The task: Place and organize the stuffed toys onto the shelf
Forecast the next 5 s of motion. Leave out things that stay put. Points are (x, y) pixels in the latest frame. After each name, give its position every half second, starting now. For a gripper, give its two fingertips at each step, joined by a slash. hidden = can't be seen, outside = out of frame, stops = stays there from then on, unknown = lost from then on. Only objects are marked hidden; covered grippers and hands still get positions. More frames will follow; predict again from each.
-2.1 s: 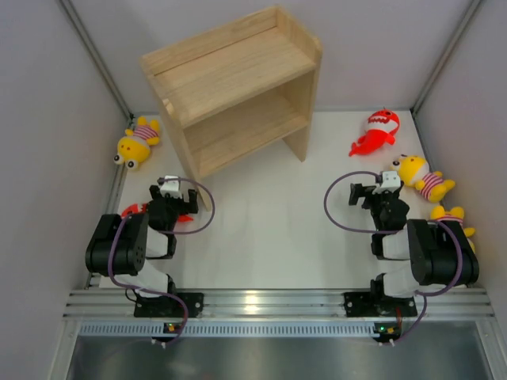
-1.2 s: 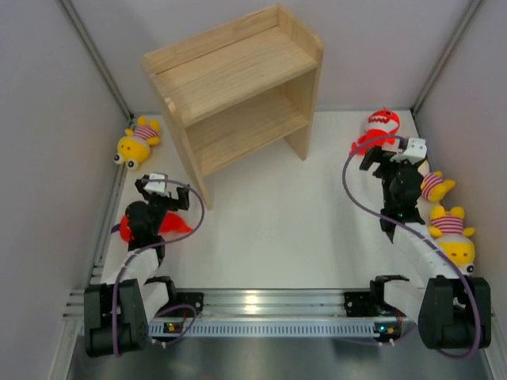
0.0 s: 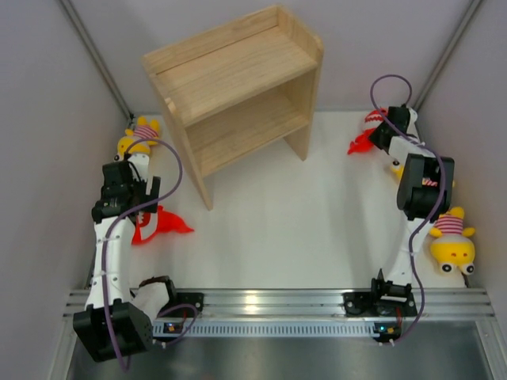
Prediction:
red plush shark: (374, 130) (380, 104) (320, 125) (281, 124) (276, 110) (277, 116) (271, 110) (264, 109) stops
robot's left gripper: (118, 199)/(149, 203) (120, 201)/(151, 205) (120, 202)/(152, 206) (119, 203)/(151, 207) (120, 206)/(152, 210) (123, 207)/(154, 211) (123, 208)/(154, 212) (124, 209)/(155, 214) (126, 213)/(157, 219) (122, 230)/(149, 231) (142, 231)/(143, 231)
robot's right gripper: (372, 139)/(374, 141) (387, 120)/(388, 120) (324, 149)/(324, 149) (288, 126)/(289, 126) (281, 113)/(296, 109) (289, 129)/(295, 129) (279, 110)/(280, 110) (272, 110)/(284, 111) (273, 109)/(291, 110) (283, 103)/(305, 98) (275, 135)/(295, 122)

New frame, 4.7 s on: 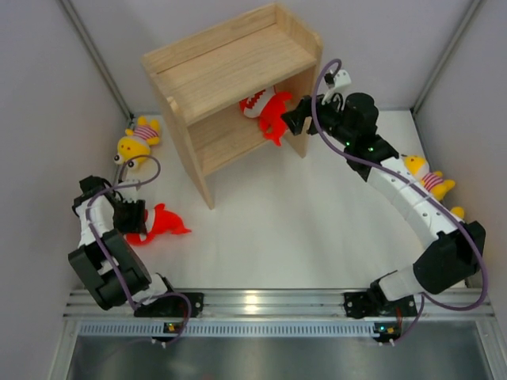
red plush shark: (154, 225) (161, 218) (168, 211) (170, 207) (189, 212) (237, 192) (235, 147) (223, 130) stops
robot's left gripper: (132, 232)/(147, 233) (147, 219)/(149, 220) (152, 212)/(154, 213) (154, 212)/(156, 213) (140, 204)/(166, 218) (126, 197)/(157, 207) (125, 202)/(155, 211) (127, 204)/(156, 213) (134, 213)/(161, 220) (119, 205)/(145, 205) (113, 167)/(140, 168)
robot's right gripper: (282, 115)/(303, 108) (244, 190)/(254, 161) (205, 250)/(203, 222) (184, 223)/(186, 208) (201, 216)/(201, 215) (259, 197)/(259, 196) (252, 146)/(253, 145) (232, 137)/(232, 136) (225, 151)/(235, 139) (228, 160)/(246, 134) (237, 172)/(254, 142)

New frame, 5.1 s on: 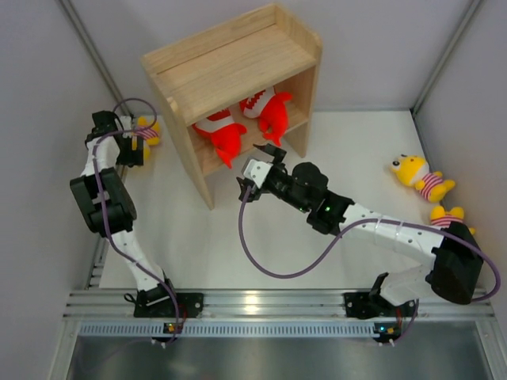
yellow plush in striped shirt: (137, 143) (138, 142) (151, 167) (166, 194) (175, 196) (186, 180) (214, 70) (206, 56) (196, 60) (187, 70) (188, 71)
robot's left gripper: (115, 165)/(141, 165) (135, 156)/(136, 156) (134, 185)/(135, 186) (146, 207)/(146, 207) (157, 210)/(157, 211) (141, 192)/(163, 212) (87, 180)/(136, 192) (87, 188)/(133, 197) (90, 191)/(135, 200) stops
robot's right gripper: (238, 175)/(254, 144) (245, 175)/(261, 145) (243, 186)/(256, 151) (227, 219)/(228, 180) (203, 219)/(206, 185) (211, 188)/(211, 187) (256, 96)/(257, 95) (221, 76)/(222, 75) (206, 79)/(215, 79) (189, 91)/(211, 89) (194, 92)/(227, 84)

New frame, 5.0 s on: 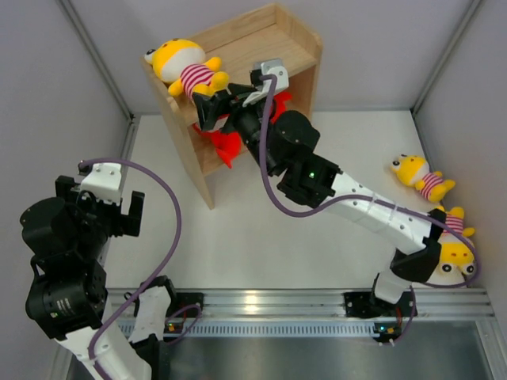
yellow plush in striped shirt: (421, 177) (421, 177) (421, 177) (421, 176) (417, 172) (413, 142) (351, 64) (295, 30) (266, 43) (271, 41) (272, 42)
robot's left gripper: (92, 192)/(136, 201) (105, 206)/(144, 213) stops
robot's right gripper: (194, 93)/(227, 84) (396, 92)/(430, 100) (425, 175)/(441, 192) (428, 179)/(442, 194) (437, 179)/(437, 179) (437, 143)/(437, 143) (420, 46)/(420, 46) (303, 10)/(304, 10) (289, 48)/(292, 50) (266, 52)/(293, 54) (305, 56)/(335, 35)

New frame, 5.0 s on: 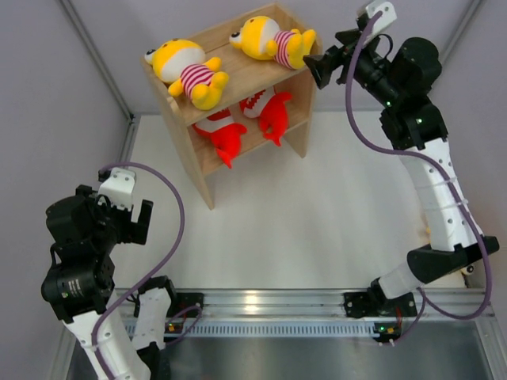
yellow plush in striped shirt: (272, 42) (269, 42) (256, 39) (243, 48) (234, 54) (233, 53) (237, 55) stops
robot's right gripper: (305, 56)/(335, 35) (283, 67)/(299, 52) (273, 51)/(278, 48) (250, 72)/(251, 72) (240, 79)/(241, 79) (231, 85)/(250, 62) (240, 95)/(263, 62) (308, 80)/(344, 65) (426, 176)/(445, 201) (443, 202)/(454, 224) (442, 215)/(445, 220)

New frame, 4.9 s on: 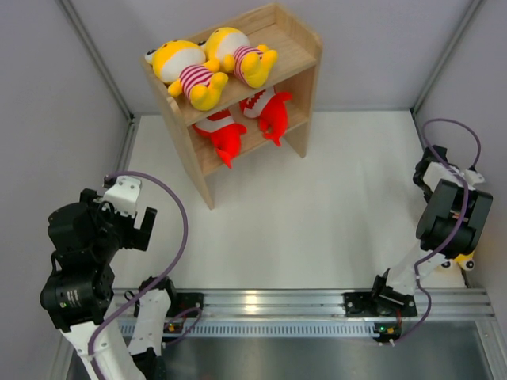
yellow plush in striped shirt: (452, 236) (437, 221) (407, 143) (371, 40) (315, 39) (297, 38) (287, 45) stops
robot's left gripper: (108, 209)/(147, 220) (105, 208)/(145, 219) (104, 207)/(144, 218) (102, 202)/(142, 214) (109, 198)/(148, 211) (109, 196)/(148, 209) (109, 196)/(148, 209) (110, 196)/(148, 209) stops
robot's right gripper: (442, 209)/(449, 221) (433, 212)/(433, 212) (365, 130)/(365, 130) (368, 69)/(369, 68) (317, 53)/(317, 52) (309, 58)/(309, 57) (301, 69)/(301, 57) (301, 70)/(303, 40) (314, 56)/(327, 30) (341, 55)/(360, 55) (314, 72)/(327, 76)

